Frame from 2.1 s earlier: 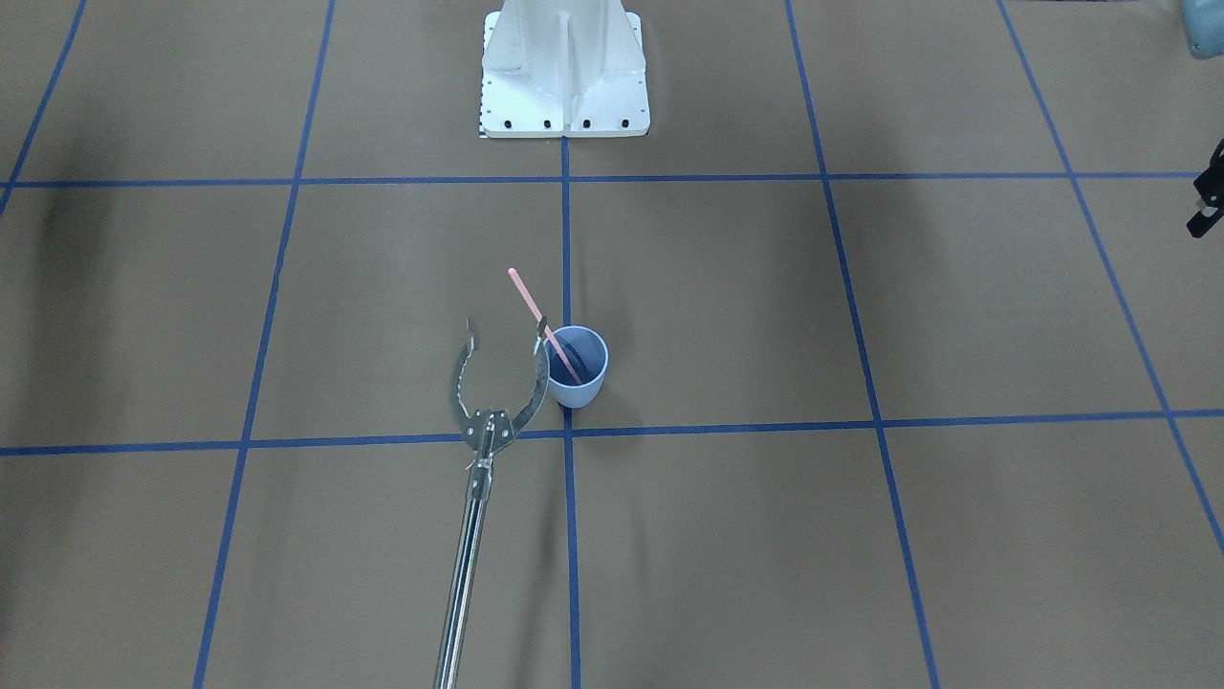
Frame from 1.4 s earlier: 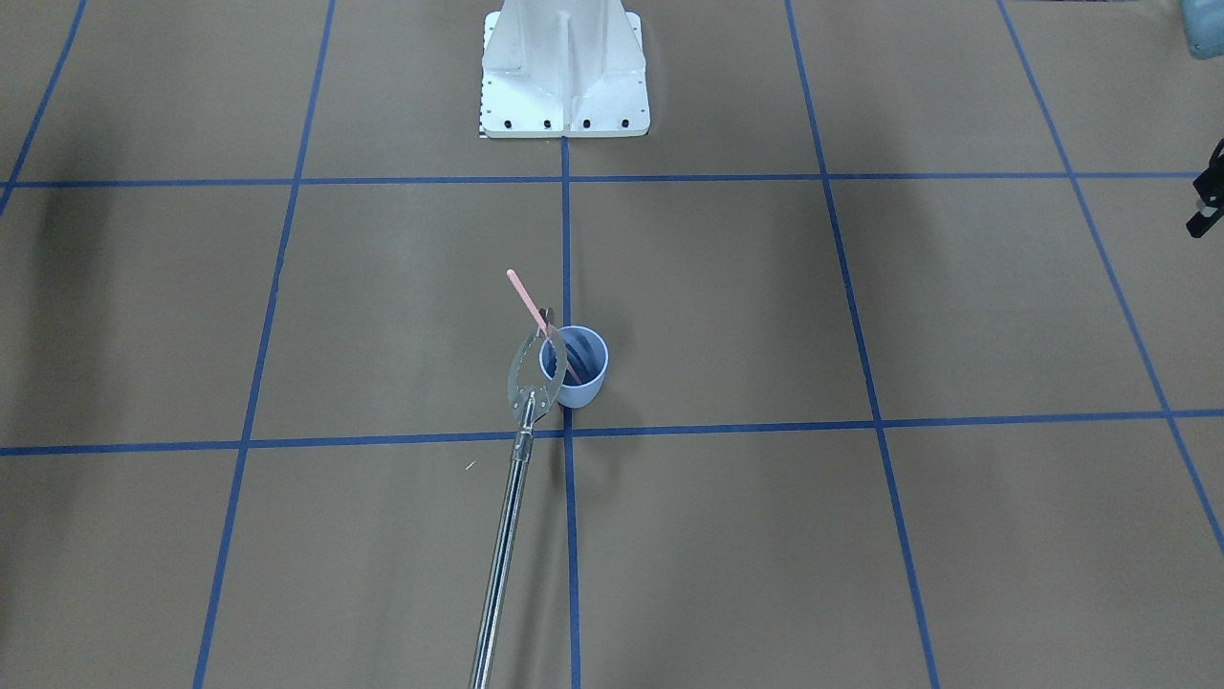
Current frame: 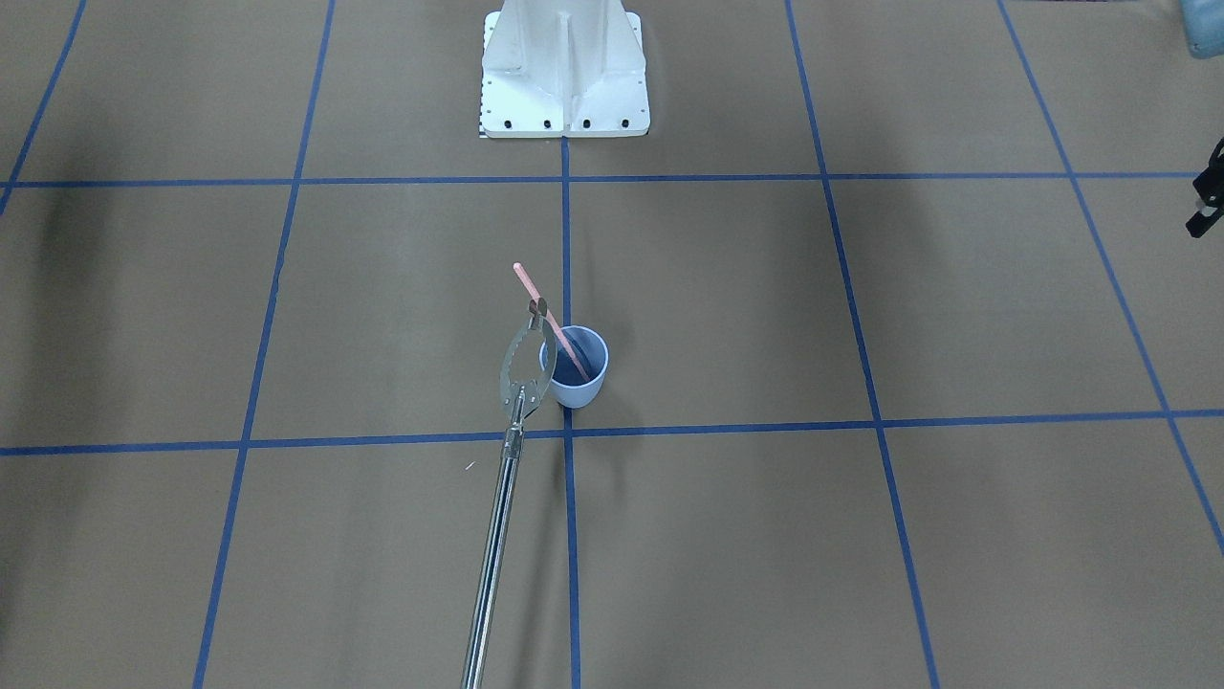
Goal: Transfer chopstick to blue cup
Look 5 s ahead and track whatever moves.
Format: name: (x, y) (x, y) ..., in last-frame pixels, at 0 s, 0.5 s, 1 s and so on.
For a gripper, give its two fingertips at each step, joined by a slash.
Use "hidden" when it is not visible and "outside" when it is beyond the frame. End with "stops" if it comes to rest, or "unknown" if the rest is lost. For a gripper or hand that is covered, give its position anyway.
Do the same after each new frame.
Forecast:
blue cup: (574, 366) (574, 366) (574, 366) (574, 366) (574, 366) (574, 366) (574, 366) (548, 388) (473, 453) hidden hidden
metal reacher tool: (507, 484) hidden hidden hidden hidden hidden hidden (497, 558) (454, 566) hidden hidden

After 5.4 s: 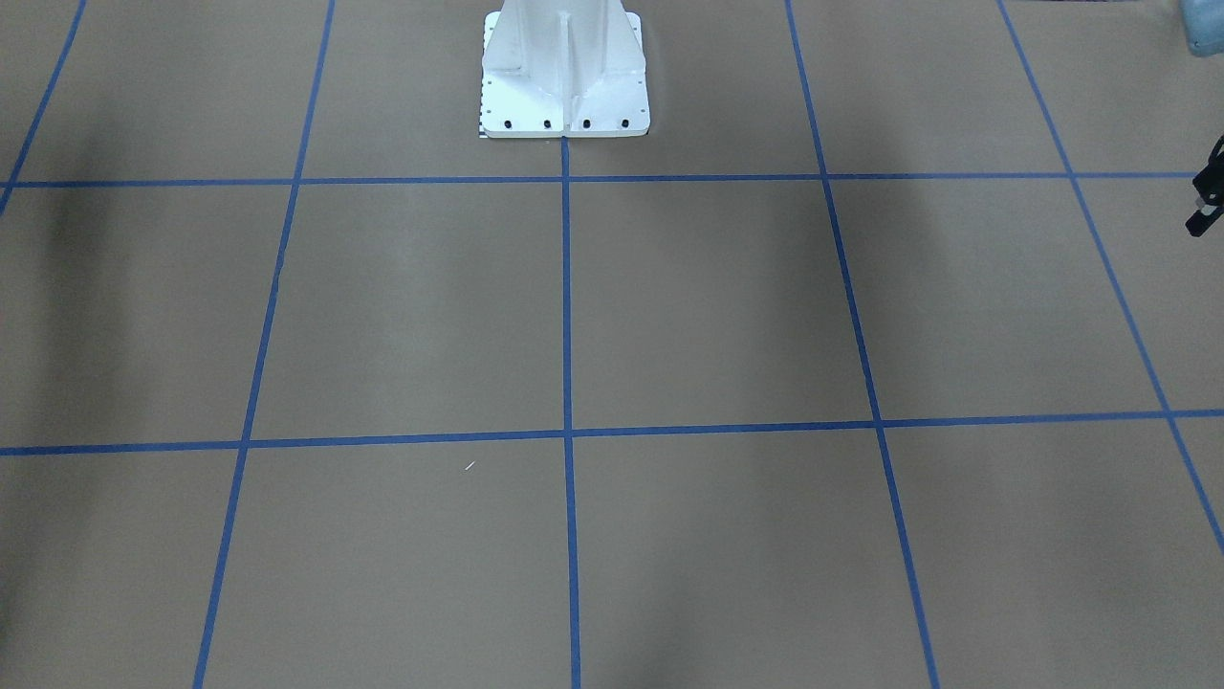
blue cup: hidden (1102, 522) (1105, 509) (1116, 468) (1154, 340) (1174, 266) (1180, 233) (1182, 220) stops
metal reacher tool: hidden (1061, 580) (1052, 590) (1048, 583) (1065, 515) (1070, 535) (1065, 622) hidden hidden hidden hidden

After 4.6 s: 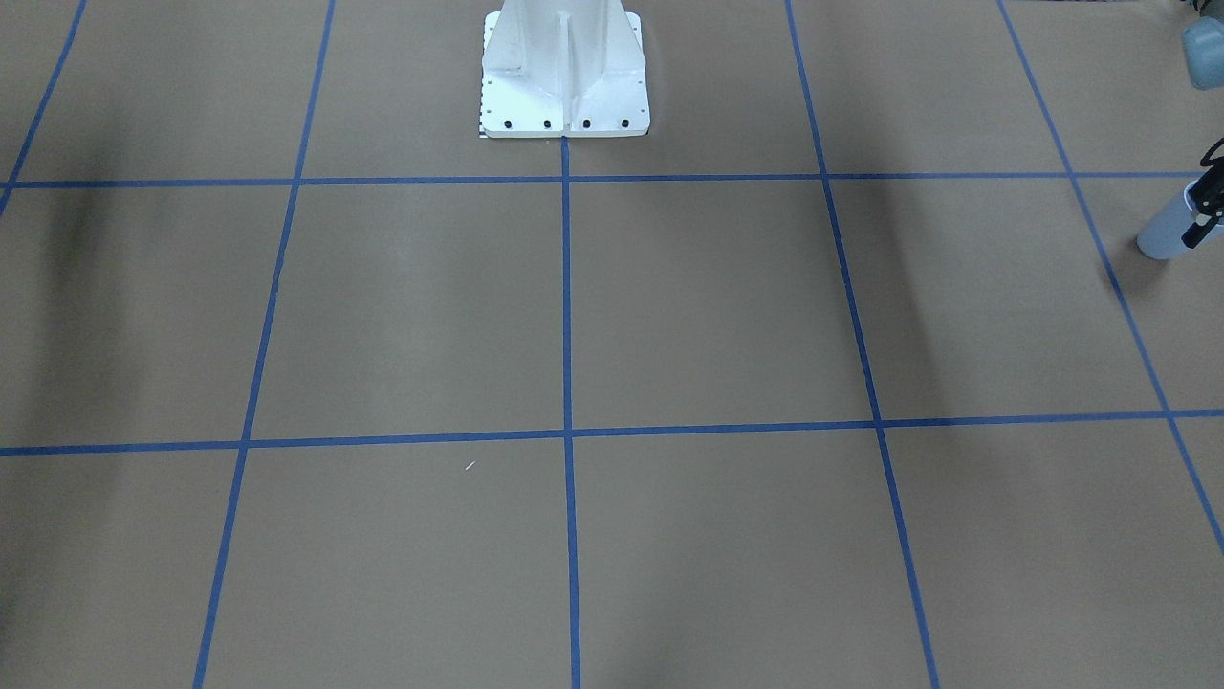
robot's left gripper: outside/(1188, 247) outside/(1192, 252) outside/(1198, 278) outside/(1195, 267) outside/(1185, 245) outside/(1175, 237) outside/(1164, 235) outside/(1158, 235) stops

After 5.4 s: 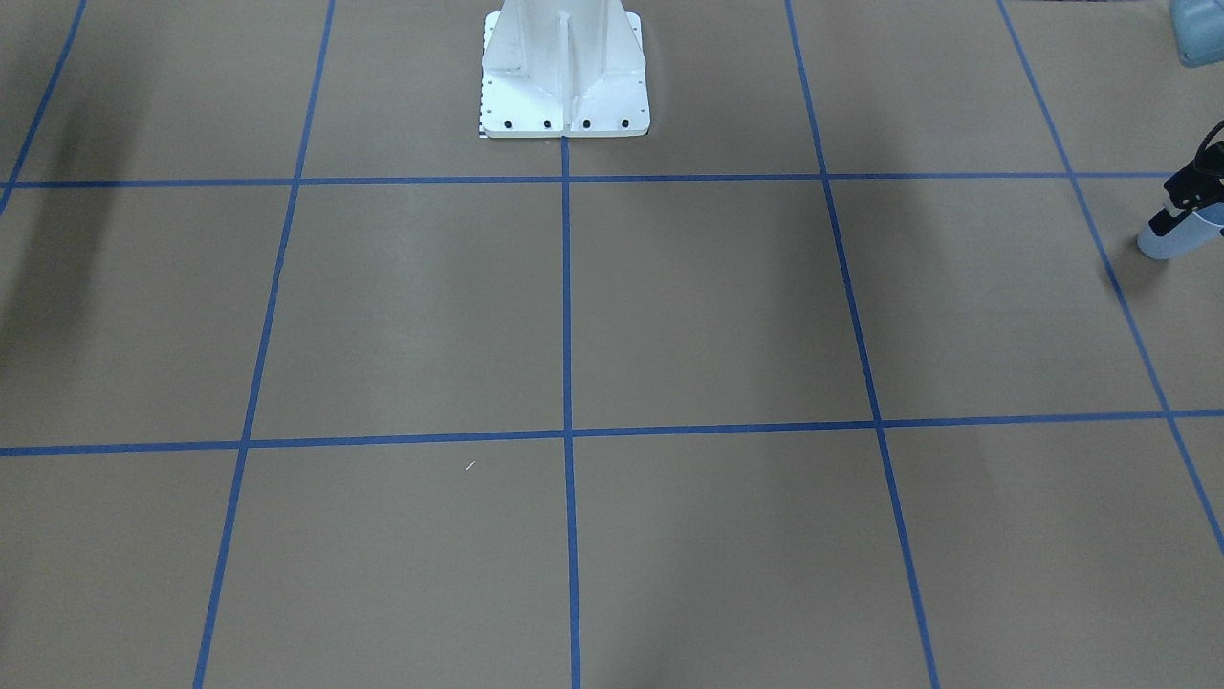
blue cup: (1182, 220) (1182, 220) (1182, 220) (1182, 220) (1182, 220) (1182, 220) (1182, 220) (1182, 220) (1181, 222) (1175, 232) (1058, 280)
robot's left gripper: (1222, 241)/(1156, 232) outside/(1214, 225) outside outside outside outside outside/(1222, 210) outside/(1219, 217) outside/(1219, 219) (1222, 230)/(1219, 230) (1146, 276)/(1144, 275)

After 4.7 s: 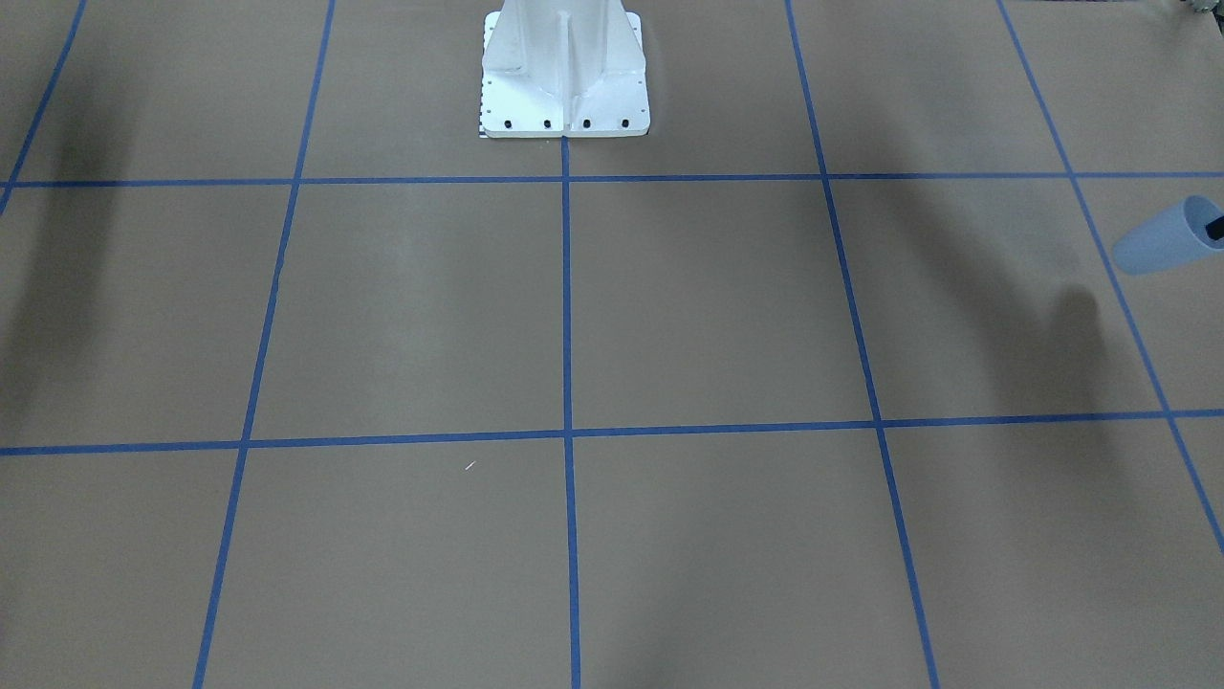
blue cup: (1172, 235) (975, 313) (776, 355) (576, 376) (561, 378) stops
robot's left gripper: (1206, 241)/(1204, 241) (1052, 315)/(1050, 314) (735, 348)/(732, 348) (598, 366)/(595, 367) (590, 369)/(587, 369) (593, 362)/(583, 363) (627, 328)/(554, 328) (690, 311)/(615, 311) (705, 305)/(630, 304) (711, 299)/(637, 298) (713, 299)/(639, 298)

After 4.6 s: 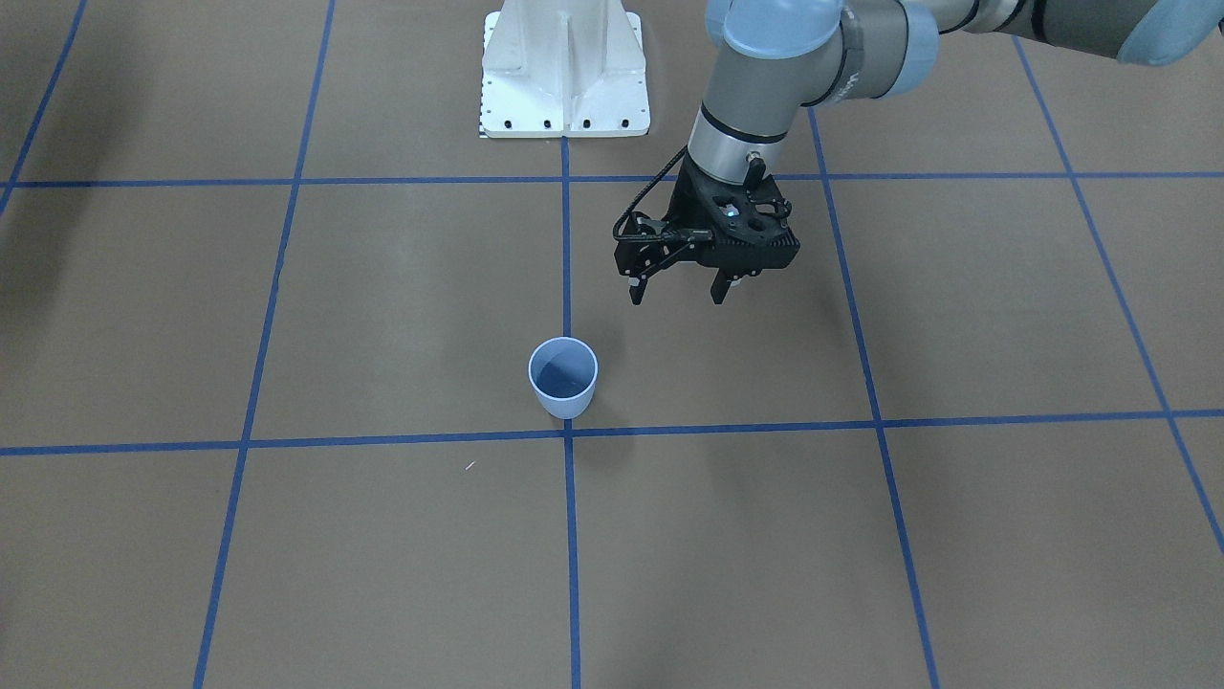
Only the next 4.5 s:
pink chopstick: hidden hidden hidden hidden hidden hidden hidden hidden (463, 311) (541, 297)
robot's left gripper: (712, 299)/(638, 298) (713, 299)/(639, 298) (713, 299)/(639, 298) (713, 299)/(639, 299) (715, 305)/(641, 305) (733, 309)/(659, 309) (883, 333)/(805, 327) (1018, 335)/(937, 326) (1075, 324)/(993, 316) (1093, 325)/(1011, 323)
robot's right gripper: outside outside outside outside outside outside outside (248, 236)/(240, 236) (492, 226)/(484, 226) (565, 210)/(557, 211)

